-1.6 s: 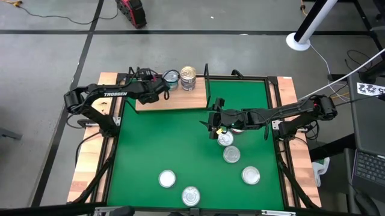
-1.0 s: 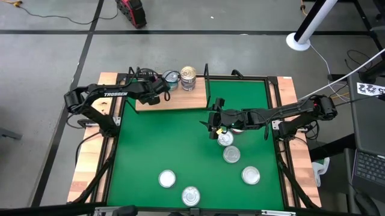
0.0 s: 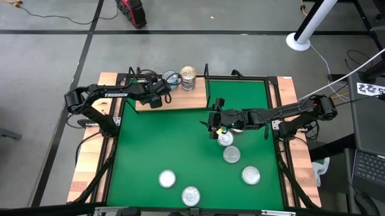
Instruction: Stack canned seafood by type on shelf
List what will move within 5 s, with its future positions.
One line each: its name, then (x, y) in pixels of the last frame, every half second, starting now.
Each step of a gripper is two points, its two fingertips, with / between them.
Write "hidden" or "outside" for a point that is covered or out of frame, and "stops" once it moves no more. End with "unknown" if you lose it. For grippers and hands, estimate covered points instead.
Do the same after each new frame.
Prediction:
teal-label seafood can: (167, 179) (167, 179) (167, 179) (167, 179) (167, 179) (167, 179) (167, 179) (167, 179) (168, 175) (174, 159) (178, 144)
robot's left gripper: (156, 82)/(158, 91) (156, 82)/(158, 91) (164, 91)/(165, 100) (171, 108)/(173, 117) (168, 145)/(170, 154) (165, 161)/(167, 170) (166, 166)/(168, 175) (166, 163)/(169, 172) (167, 161)/(170, 168) (173, 147)/(176, 153) (179, 131)/(181, 136)
robot's right gripper: (200, 121)/(202, 110) (200, 121)/(202, 110) (200, 121)/(202, 110) (201, 122)/(203, 111) (200, 132)/(200, 120) (201, 134)/(200, 123) (201, 134)/(200, 123) (198, 143)/(195, 132) (192, 146)/(190, 135) stops

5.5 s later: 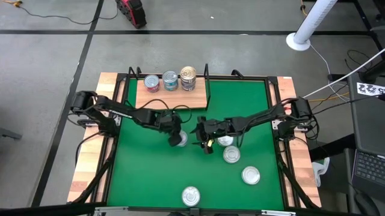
teal-label seafood can: (179, 139) (180, 139) (180, 139) (180, 140) (179, 140) (176, 140) (176, 141) (177, 146) stops
robot's left gripper: (177, 127)/(179, 131) (169, 137)/(170, 139) (170, 136)/(171, 137) (173, 137)/(173, 137) (172, 137)/(172, 138) (171, 140)/(171, 140) (176, 140)/(176, 140) (175, 136)/(175, 136) (171, 131)/(171, 131) (171, 138)/(172, 140) (172, 139)/(175, 146)
robot's right gripper: (192, 144)/(190, 134) (191, 142)/(190, 139) (190, 139)/(190, 139) (189, 139)/(189, 139) (187, 140)/(187, 139) (182, 136)/(182, 135) stops

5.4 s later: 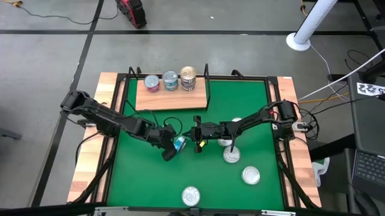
teal-label seafood can: (179, 144) (179, 143) (179, 142) (179, 141) (179, 139) (178, 125) (174, 94) (171, 76) stops
robot's left gripper: (172, 143)/(176, 151) (175, 144)/(180, 152) (176, 141)/(182, 148) (177, 137)/(182, 143) (175, 141)/(178, 144) (177, 127)/(180, 130) (170, 94)/(173, 95) (169, 76)/(172, 75) stops
robot's right gripper: (183, 134)/(183, 134) (183, 135)/(183, 134) (184, 135)/(184, 134) (184, 135)/(184, 135) (184, 135)/(184, 134) (191, 124)/(191, 124) (196, 115)/(196, 115) stops

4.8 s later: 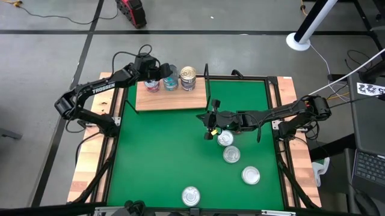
robot's left gripper: (168, 74)/(172, 72) (167, 73)/(172, 71) (163, 70)/(168, 68) (161, 65)/(166, 64) (176, 63)/(180, 66) (190, 85)/(191, 92) (194, 105)/(194, 113) (199, 122)/(197, 129) stops
robot's right gripper: (196, 116)/(197, 115) (196, 116)/(197, 115) (196, 116)/(197, 115) (196, 116)/(197, 115) (196, 116)/(196, 116) (197, 120)/(199, 112) (219, 137)/(220, 129) (237, 140)/(235, 132) (235, 148)/(230, 141) (235, 145)/(231, 138) (233, 145)/(230, 140)

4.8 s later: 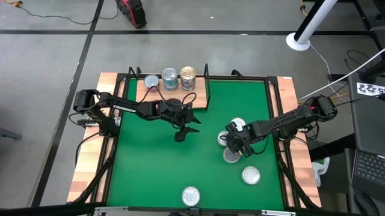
green-label silver can: (225, 138) (223, 138) (220, 137) (215, 134) (210, 132) (206, 130) (205, 131) (203, 129) (202, 126) (198, 119) (194, 106)
robot's left gripper: (201, 124)/(199, 131) (201, 124)/(199, 131) (201, 124)/(199, 132) (203, 132)/(200, 139) (207, 137)/(205, 144) (207, 133)/(205, 139) (207, 133)/(204, 139) (206, 131)/(204, 136) (205, 127)/(204, 131) (201, 118)/(200, 122) (197, 105)/(196, 109)
robot's right gripper: (234, 146)/(230, 139) (229, 144)/(228, 143) (224, 144)/(224, 144) (219, 144)/(219, 144) (214, 139)/(214, 139) (209, 136)/(209, 136) (208, 136)/(208, 136) (206, 135)/(206, 135) (206, 137)/(206, 132) (207, 136)/(207, 128) (211, 133)/(211, 125)

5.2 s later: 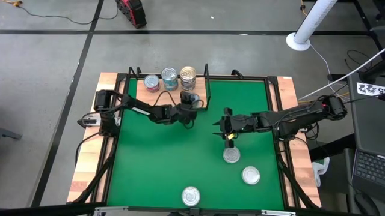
pink-label seafood can: hidden hidden hidden hidden (238, 125) (238, 125) (237, 125) (235, 125) (222, 129) (211, 131) (208, 131)
robot's left gripper: (195, 100)/(195, 104) (194, 97)/(194, 104) (194, 97)/(196, 106) (196, 101)/(199, 110) (199, 104)/(201, 113) (200, 104)/(202, 113) (201, 110)/(203, 119) (202, 114)/(203, 124) (206, 126)/(204, 135) (207, 131)/(203, 140) (207, 131)/(203, 140)
robot's right gripper: (213, 133)/(213, 125) (213, 133)/(213, 125) (218, 135)/(218, 128) (230, 136)/(230, 129) (239, 134)/(239, 127) (239, 135)/(240, 128) (239, 133)/(239, 130) (235, 132)/(235, 132) (221, 136)/(221, 136) (212, 135)/(212, 135) (208, 134)/(208, 134)

